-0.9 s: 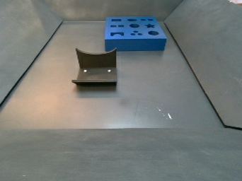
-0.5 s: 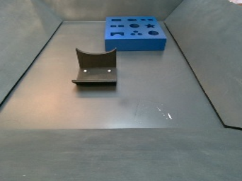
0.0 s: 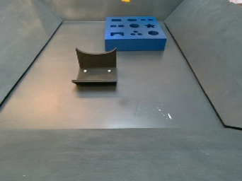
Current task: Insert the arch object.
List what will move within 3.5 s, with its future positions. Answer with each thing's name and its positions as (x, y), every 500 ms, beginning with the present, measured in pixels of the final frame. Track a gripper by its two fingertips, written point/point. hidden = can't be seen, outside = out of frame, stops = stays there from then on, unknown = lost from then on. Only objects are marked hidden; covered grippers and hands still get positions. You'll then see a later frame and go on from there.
orange arch piece: (126, 0) (126, 4) (125, 7) (122, 12) (120, 18) (118, 20) (117, 22) (116, 27)
robot gripper: outside outside outside (123, 6)/(122, 4) (120, 13)/(119, 10) (118, 15)/(118, 12) (117, 18)/(117, 15) (116, 23)/(116, 20)

